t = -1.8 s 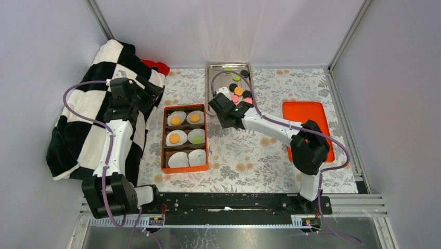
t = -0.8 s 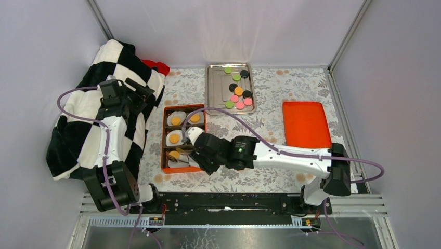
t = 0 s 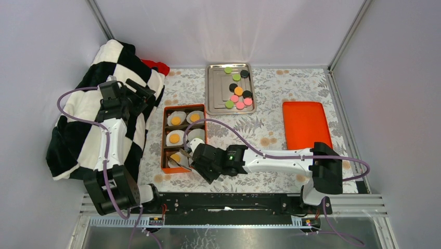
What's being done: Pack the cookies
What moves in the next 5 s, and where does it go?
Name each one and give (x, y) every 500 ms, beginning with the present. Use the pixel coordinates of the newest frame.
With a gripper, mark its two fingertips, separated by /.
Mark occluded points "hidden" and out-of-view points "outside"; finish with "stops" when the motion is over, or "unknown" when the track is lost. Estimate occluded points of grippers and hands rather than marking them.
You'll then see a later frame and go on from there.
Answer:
metal tongs: (183, 161) (191, 160) (195, 137) (210, 105) (221, 100) hidden hidden hidden (205, 148) (204, 161) (205, 161)
green cookie: (229, 105) (229, 105) (229, 105) hidden hidden hidden hidden hidden (198, 143) (198, 157) (200, 156)
robot's right gripper: (204, 177)/(210, 171) (210, 173)/(210, 172) (210, 160)/(212, 158) (227, 121)/(230, 120) (232, 124)/(236, 122) (235, 125)/(242, 123) (234, 125)/(240, 124) (228, 124)/(234, 121) (220, 164)/(225, 160) (220, 175)/(225, 170) (224, 178)/(229, 173)

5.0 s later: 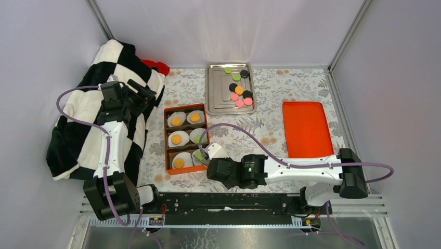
orange box with paper cups: (187, 139) (189, 139) (189, 139) (189, 139) (189, 139) (189, 139) (189, 139) (189, 139) (197, 136) (206, 132) (212, 129)
metal tongs: (205, 161) (214, 163) (221, 156) (249, 90) (266, 86) stops
orange cookie: (179, 163) (181, 163) (181, 163) (181, 163) (181, 163) (181, 163) (181, 163) (181, 163) (198, 160) (218, 150) (237, 140)
green cookie: (200, 155) (201, 155) (201, 155) (201, 155) (201, 155) (201, 155) (201, 155) (201, 155) (214, 147) hidden hidden
robot's left gripper: (147, 103)/(155, 92) (148, 103)/(156, 92) (148, 101)/(154, 93) (163, 96)/(163, 96) (165, 97)/(165, 97) (168, 97)/(168, 97) (164, 101)/(164, 101) (160, 143)/(160, 143) (177, 165)/(177, 165) (225, 158)/(225, 158) (235, 146)/(235, 146)
robot's right gripper: (225, 178)/(229, 174) (231, 181)/(233, 179) (236, 168)/(236, 168) (261, 103)/(261, 103) (270, 99)/(270, 99) (268, 97)/(274, 96) (273, 90)/(282, 90) (268, 110)/(277, 111) (273, 122)/(284, 123) (277, 136)/(288, 138) (281, 139)/(290, 141)

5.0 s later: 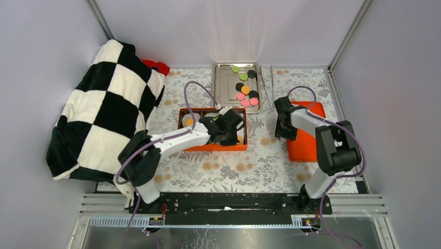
orange lid: (307, 131) (302, 137) (274, 128) (260, 124) (254, 122) (244, 116) (217, 101) (210, 95) (202, 89) (203, 89) (205, 92)
robot's left gripper: (234, 143)/(234, 143) (219, 111)/(222, 109) (227, 102)/(234, 98) (230, 107)/(236, 103) (231, 109)/(234, 107) (230, 106)/(231, 105) (200, 90)/(202, 89) (180, 84)/(181, 82) (178, 82)/(179, 81) (182, 78)/(183, 77) (183, 81)/(184, 79)
robot's right gripper: (281, 139)/(289, 140) (284, 137)/(284, 137) (259, 130)/(259, 130) (247, 132)/(247, 132) (243, 131)/(243, 131) (238, 127)/(245, 123) (238, 122)/(251, 117) (231, 121)/(239, 120) (235, 123)/(247, 118) (234, 132)/(245, 122) (224, 124)/(231, 116)

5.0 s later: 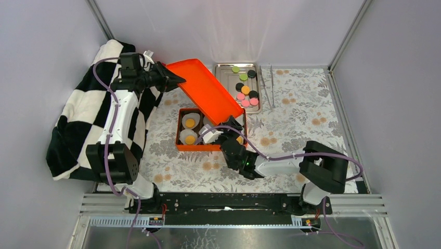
orange lid: (205, 92) (205, 94) (209, 72) (211, 93) (206, 111) (205, 121) (211, 125) (215, 126) (219, 126) stops
robot's left gripper: (184, 82)/(184, 80) (184, 85)/(185, 83) (175, 58)/(176, 57) (159, 71)/(159, 71) (160, 85)/(160, 85) (165, 103)/(165, 103) (167, 108)/(167, 108) (197, 126)/(197, 126) (206, 130)/(206, 130) (212, 128)/(212, 128) (173, 106)/(173, 106)
robot's right gripper: (223, 123)/(230, 115) (223, 115)/(224, 114) (223, 100)/(225, 99) (231, 90)/(232, 90) (227, 102)/(227, 103) (227, 113)/(228, 114) (234, 119)/(234, 120) (239, 119)/(240, 120) (244, 115)/(249, 119) (256, 103)/(264, 107) (270, 118)/(270, 118)

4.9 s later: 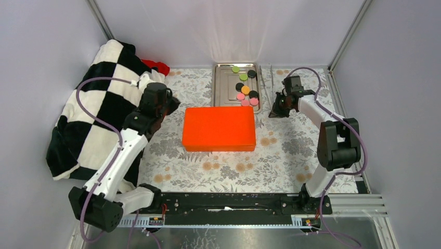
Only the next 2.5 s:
orange box with paper cups: (220, 130) (222, 130) (231, 130) (237, 131) stops
orange lid: (219, 127) (221, 127) (231, 127) (237, 128) stops
robot's left gripper: (178, 100)/(178, 100) (175, 140)/(175, 140) (188, 139)/(188, 139) (197, 137)/(197, 137) (196, 132)/(196, 132) (182, 119)/(191, 115)
robot's right gripper: (269, 116)/(269, 116) (263, 127)/(263, 127) (266, 123)/(266, 123) (272, 117)/(272, 117) (271, 116)/(272, 116) (267, 101)/(288, 102)

